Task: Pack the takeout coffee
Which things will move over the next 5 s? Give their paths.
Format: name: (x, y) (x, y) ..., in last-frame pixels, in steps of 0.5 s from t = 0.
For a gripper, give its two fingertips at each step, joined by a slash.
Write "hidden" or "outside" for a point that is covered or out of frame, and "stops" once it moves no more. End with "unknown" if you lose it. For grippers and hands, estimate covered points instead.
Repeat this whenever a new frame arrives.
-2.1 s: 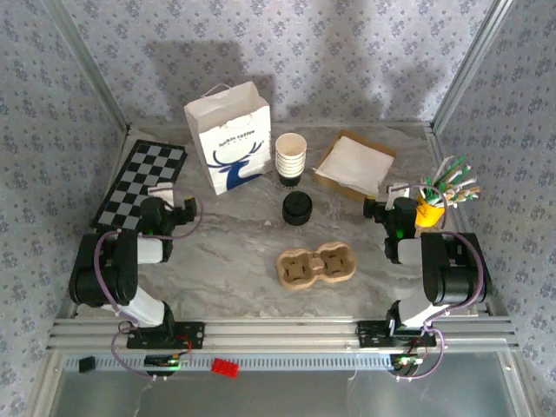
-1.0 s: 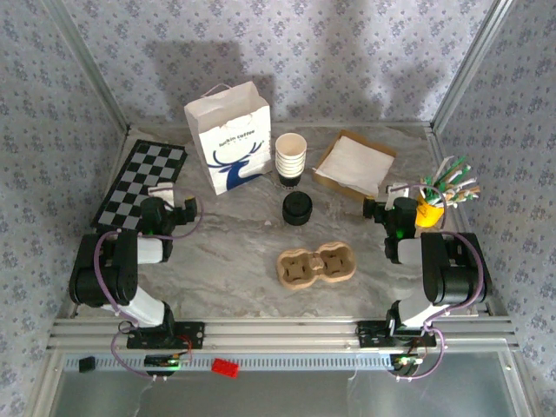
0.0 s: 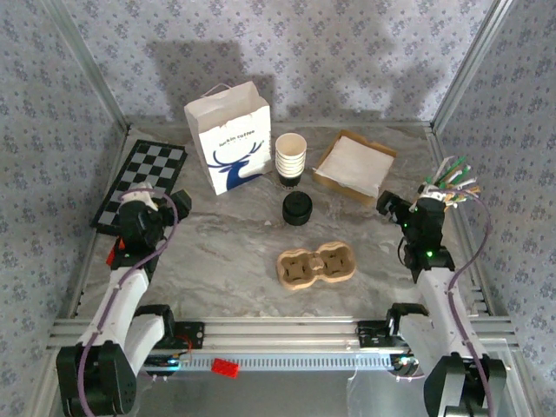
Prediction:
black and white paper cup: (290, 155) (290, 155) (290, 155) (290, 155) (290, 154) (289, 149) (304, 145) (323, 184) (332, 212) stops
robot's left gripper: (156, 205)/(181, 192) (195, 203)/(223, 197) (213, 193)/(242, 192) (210, 193)/(241, 192) (210, 191)/(241, 190) (210, 190)/(240, 189) (208, 193)/(238, 191) (208, 209)/(237, 206) (221, 219)/(251, 218) stops
robot's right gripper: (388, 194)/(415, 208) (341, 171)/(370, 180) (307, 145)/(326, 149) (300, 142)/(310, 143) (302, 144)/(307, 145) (304, 139)/(305, 139) (317, 122)/(317, 122) (351, 181)/(351, 181) (348, 205)/(349, 205) (347, 206)/(351, 206) (334, 191)/(353, 193)

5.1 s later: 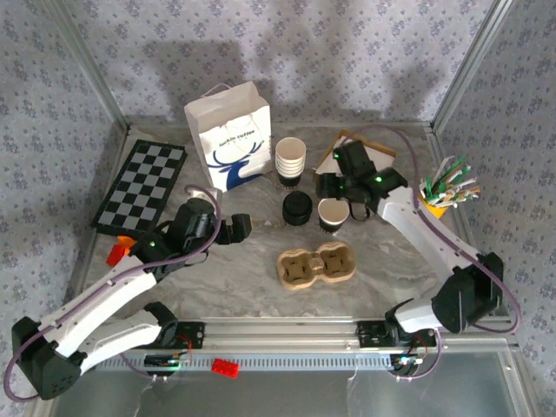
black plastic lid: (297, 205) (297, 205) (297, 205) (297, 205) (297, 205) (297, 205) (297, 202) (297, 200) (308, 202) (321, 205) (334, 208)
robot's left gripper: (215, 220)/(245, 219) (204, 221)/(236, 218) (198, 221)/(230, 217) (198, 221)/(230, 216) (198, 222)/(231, 217) (198, 222)/(231, 217) (199, 222)/(231, 217) (199, 222)/(231, 217) (202, 224)/(234, 219) (223, 224)/(253, 220) (231, 226)/(261, 223)
robot's right gripper: (322, 187)/(343, 187) (290, 194)/(316, 189) (283, 203)/(309, 198) (284, 203)/(308, 199) (285, 203)/(310, 199) (286, 200)/(311, 197) (287, 201)/(309, 199) (286, 197)/(309, 195) (288, 189)/(311, 187) (316, 198)/(341, 198) (322, 203)/(346, 204)

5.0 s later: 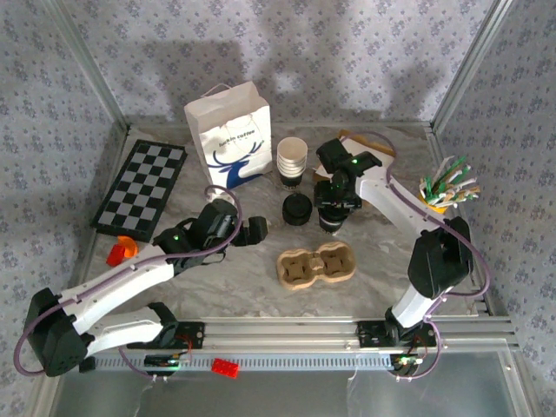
robot's left gripper: (231, 226)/(261, 223) (232, 225)/(262, 222) (246, 217)/(274, 214) (298, 202)/(315, 202) (316, 199)/(329, 199) (319, 203)/(331, 203) (319, 203)/(331, 204) (321, 203)/(333, 205) (320, 204)/(332, 205) (321, 203)/(337, 206) (319, 203)/(333, 203)
robot's right gripper: (322, 203)/(346, 204) (321, 203)/(347, 204) (325, 195)/(352, 198) (345, 205)/(360, 211) (344, 208)/(353, 213) (344, 209)/(350, 213) (344, 211)/(350, 215) (343, 212)/(351, 218) (341, 215)/(348, 221) (341, 220)/(351, 229) (346, 221)/(354, 229)

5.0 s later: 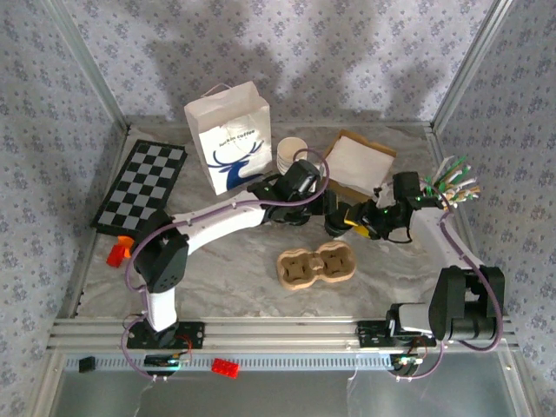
robot's right gripper: (346, 221)/(354, 229) (346, 218)/(353, 225) (349, 209)/(356, 216) (352, 212)/(355, 215) (351, 213)/(354, 216) (351, 214)/(355, 217) (354, 203)/(359, 208) (351, 207)/(355, 210) (352, 210)/(357, 214) (352, 201)/(359, 207) (349, 204)/(354, 207)

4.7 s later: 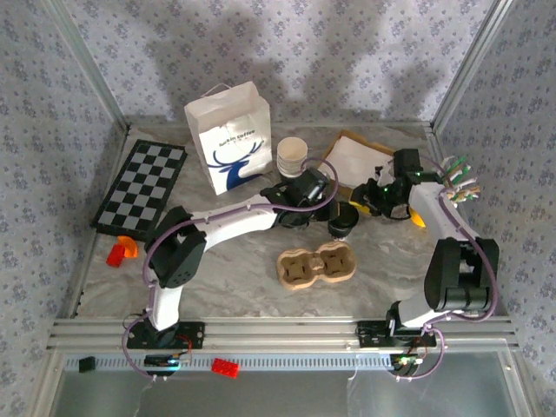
brown pulp cup carrier: (316, 265) (316, 265) (316, 265) (316, 265) (316, 265) (316, 265) (316, 265) (305, 266) (290, 268) stops
brown pulp cup carrier: (316, 266) (316, 266) (316, 266) (316, 266) (316, 266) (316, 266) (316, 266) (305, 267) (290, 269) stops
robot's left gripper: (327, 210)/(334, 210) (327, 210)/(333, 210) (328, 210)/(334, 210) (325, 204)/(334, 204) (305, 207)/(316, 207) (263, 250)/(275, 250) (261, 254)/(273, 254) (244, 256)/(256, 255) (236, 270)/(245, 268) (250, 259)/(256, 258) (258, 235)/(263, 234)
robot's right gripper: (350, 202)/(357, 207) (350, 205)/(354, 208) (351, 205)/(355, 209) (355, 207)/(364, 214) (353, 210)/(371, 219) (338, 247)/(363, 254) (317, 262)/(341, 263) (297, 263)/(320, 264) (268, 261)/(290, 263) (289, 260)/(305, 250) (290, 269)/(305, 252)

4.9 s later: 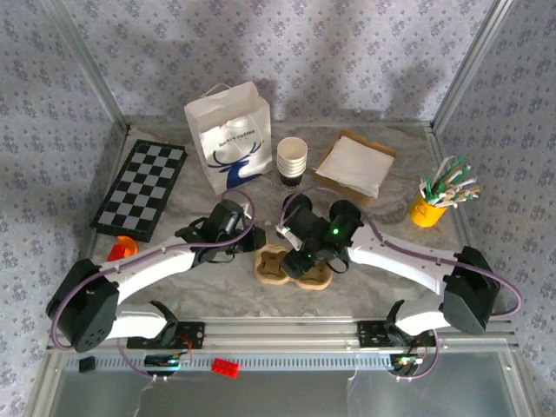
brown pulp cup carrier: (294, 267) (294, 268) (294, 268) (294, 268) (294, 268) (297, 263) (302, 254) (306, 245) (319, 237) (336, 228) (352, 223)
brown pulp cup carrier: (294, 268) (294, 269) (294, 269) (294, 269) (294, 269) (293, 269) (292, 268) (291, 267) (306, 266) (331, 264) (353, 261)
robot's left gripper: (259, 239)/(264, 238) (239, 235)/(246, 234) (234, 242)/(241, 241) (231, 244)/(238, 242) (229, 245)/(237, 243) (229, 244)/(236, 243) (224, 246)/(232, 244) (239, 257)/(249, 254) (257, 263)/(267, 260) (288, 268)/(298, 267) (318, 265)/(328, 264)
robot's right gripper: (289, 267)/(305, 251) (287, 270)/(299, 254) (288, 277)/(296, 257) (291, 273)/(295, 255) (291, 273)/(295, 257) (292, 269)/(294, 259) (290, 261)/(292, 253) (297, 248)/(302, 243) (314, 238)/(320, 235) (332, 230)/(339, 229) (350, 225)/(357, 225)

